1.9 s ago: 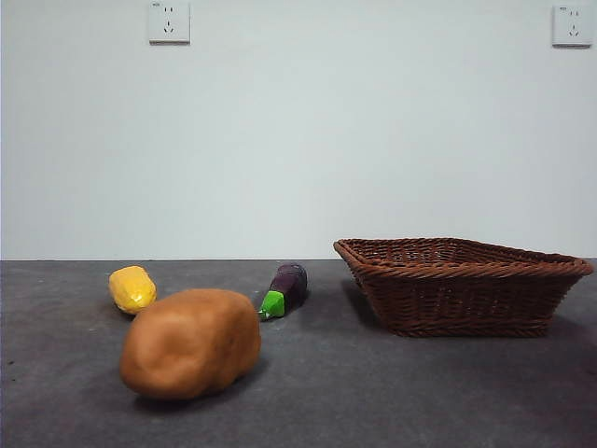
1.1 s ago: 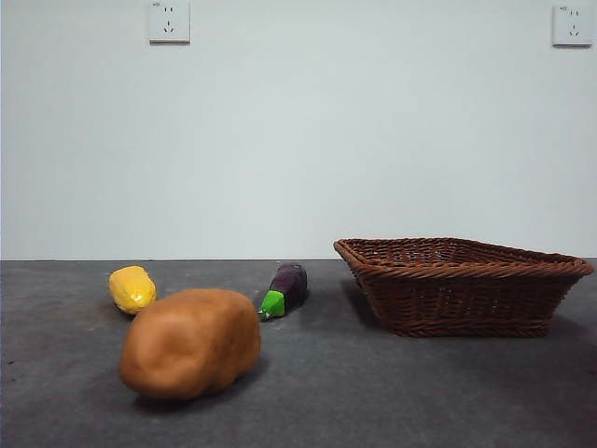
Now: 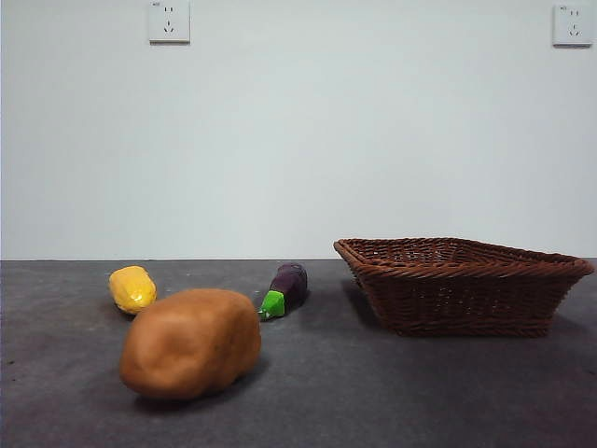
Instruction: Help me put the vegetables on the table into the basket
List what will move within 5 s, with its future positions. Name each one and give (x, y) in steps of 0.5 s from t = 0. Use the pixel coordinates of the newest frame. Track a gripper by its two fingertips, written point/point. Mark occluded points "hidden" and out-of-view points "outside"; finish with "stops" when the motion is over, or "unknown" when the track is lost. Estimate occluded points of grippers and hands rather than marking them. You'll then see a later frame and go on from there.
brown wicker basket: (464, 287) (464, 287) (464, 287) (464, 287) (460, 277) (479, 210) (483, 166) (484, 170) (477, 178) (445, 171) (451, 170)
yellow corn cob: (132, 289) (132, 289) (132, 289) (132, 289) (132, 289) (132, 289) (131, 290) (165, 250) (307, 122) (321, 168) (353, 189)
left gripper: outside (14, 180)/(20, 174) (46, 179)/(53, 173) (63, 184)/(70, 178) (64, 240)/(76, 232) (88, 252)/(172, 229) (78, 299)/(156, 290) (146, 255)/(187, 254) (284, 130)/(331, 109) (282, 162)/(351, 127) (232, 94)/(315, 58)
right gripper: outside outside outside (474, 261)/(534, 264) (499, 250)/(509, 248) (515, 180)/(525, 178) (523, 137)/(534, 134) (522, 141)/(533, 137) (511, 146)/(522, 142) (477, 134)/(488, 129) (485, 133)/(496, 128)

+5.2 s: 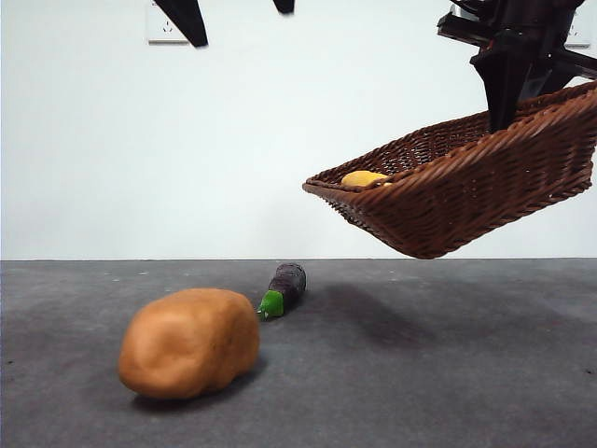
brown wicker basket: (462, 171) (472, 171) (472, 171) (472, 172) (461, 169) (425, 155) (451, 160) (512, 173) (529, 177) (529, 177) (516, 176)
yellow corn cob: (368, 191) (375, 192) (375, 192) (374, 192) (371, 192) hidden hidden (445, 188) (445, 188) (445, 188) (432, 189)
brown potato: (189, 343) (189, 343) (186, 342) (202, 296) (344, 67) (385, 123) (421, 155) (488, 164) (508, 167) (508, 167) (493, 169)
purple eggplant with green stem: (285, 290) (285, 290) (285, 290) (285, 290) (285, 290) (285, 290) (285, 290) (285, 290) (283, 291) (279, 291) (291, 152)
left gripper: (202, 46)/(288, 13) (127, 229)/(225, 216) (146, 311)/(241, 321) (163, 281)/(243, 301) (295, 85)/(382, 45) (330, 122)/(413, 86) (311, 51)/(393, 3) (267, 193)/(338, 164) (260, 270)/(317, 258) (273, 279)/(300, 282) (280, 142)/(308, 140)
right gripper: (497, 135)/(508, 131) (506, 138)/(517, 133) (506, 139)/(517, 134) (505, 140)/(516, 135) (493, 135)/(504, 131) (461, 117)/(472, 113) (491, 123)/(503, 119) (561, 133)/(572, 130) (580, 137)/(591, 133) (580, 137)/(591, 133) (567, 136)/(578, 133)

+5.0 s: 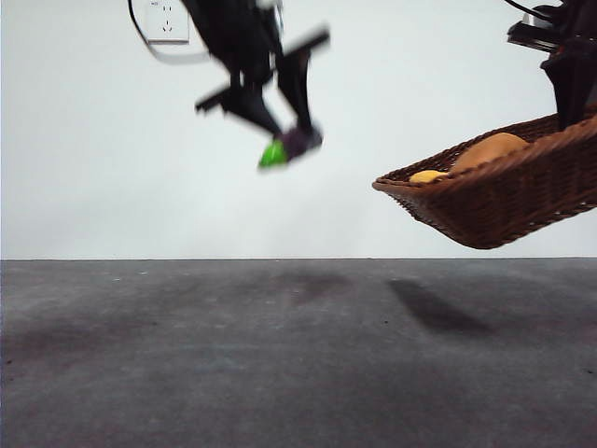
brown wicker basket: (516, 176) (419, 132) (403, 128) (445, 206) (464, 281) (463, 286) stops
yellow corn cob: (432, 189) hidden hidden hidden (382, 268) stops
brown potato: (493, 169) (377, 124) hidden (415, 197) (440, 274) (440, 277) stops
purple eggplant with green stem: (291, 147) (346, 56) hidden hidden hidden hidden hidden hidden hidden hidden hidden
left gripper: (281, 136)/(309, 133) (322, 55)/(367, 42) (314, 69)/(367, 49) outside outside outside outside outside outside outside outside
right gripper: (566, 136)/(577, 133) (463, 98)/(474, 96) (450, 100)/(461, 98) (484, 178)/(494, 175) (499, 258)/(509, 256) (500, 204)/(539, 213) (503, 126)/(579, 148) outside outside outside (584, 38)/(595, 51)

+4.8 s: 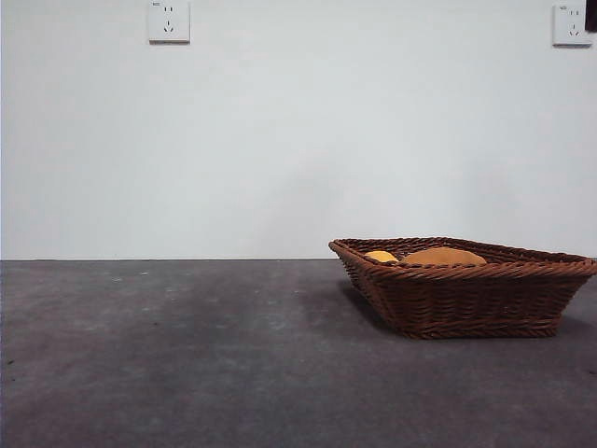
right gripper: (589, 32)/(595, 47) (576, 41)/(595, 54) (538, 19)/(595, 33) outside outside outside outside outside outside outside outside

